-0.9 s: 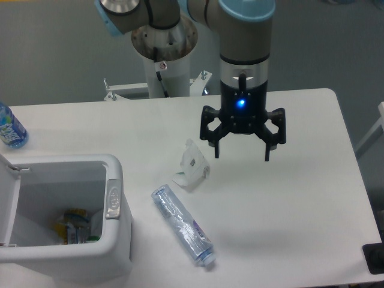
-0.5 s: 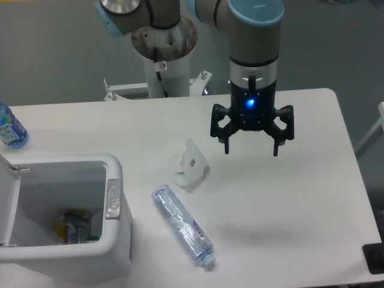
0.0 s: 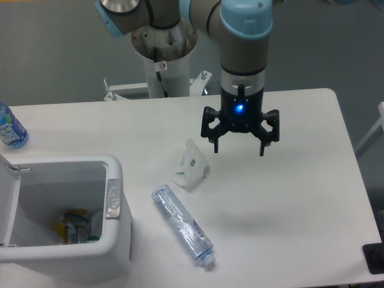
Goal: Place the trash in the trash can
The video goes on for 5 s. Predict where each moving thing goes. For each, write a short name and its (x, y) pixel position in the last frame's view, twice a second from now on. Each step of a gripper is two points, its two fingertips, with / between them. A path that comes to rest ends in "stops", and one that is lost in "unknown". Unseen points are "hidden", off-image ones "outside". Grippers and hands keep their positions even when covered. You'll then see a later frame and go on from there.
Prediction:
crumpled white wrapper: (192, 166) (192, 166) (192, 166) (192, 166) (193, 167) (200, 161) (214, 163) (172, 164) (121, 169) (80, 209) (75, 220)
gripper: (258, 152)/(217, 150) (234, 153)/(198, 149) (194, 154)/(164, 142) (198, 165)/(169, 153) (192, 161)/(192, 161) (211, 155)/(211, 155) (228, 152)/(228, 152) (213, 145)/(213, 145) (141, 153)/(141, 153) (121, 176)/(70, 157) (143, 178)/(93, 162)

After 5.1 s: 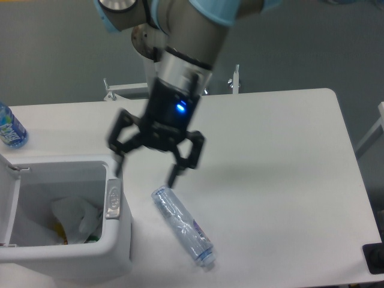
clear plastic bottle: (183, 225) (183, 225) (183, 225) (183, 225) (183, 225) (185, 224) (188, 220) (189, 217) (204, 212) (219, 207) (190, 209)
gripper: (161, 181)/(113, 170) (237, 213)/(198, 218) (245, 235)/(211, 244) (226, 241)/(193, 250) (219, 243)/(188, 253) (216, 243)/(185, 253) (212, 244)/(189, 252) (212, 245)/(190, 251) (222, 241)/(201, 246) (243, 235)/(217, 238) (249, 230)/(214, 231)

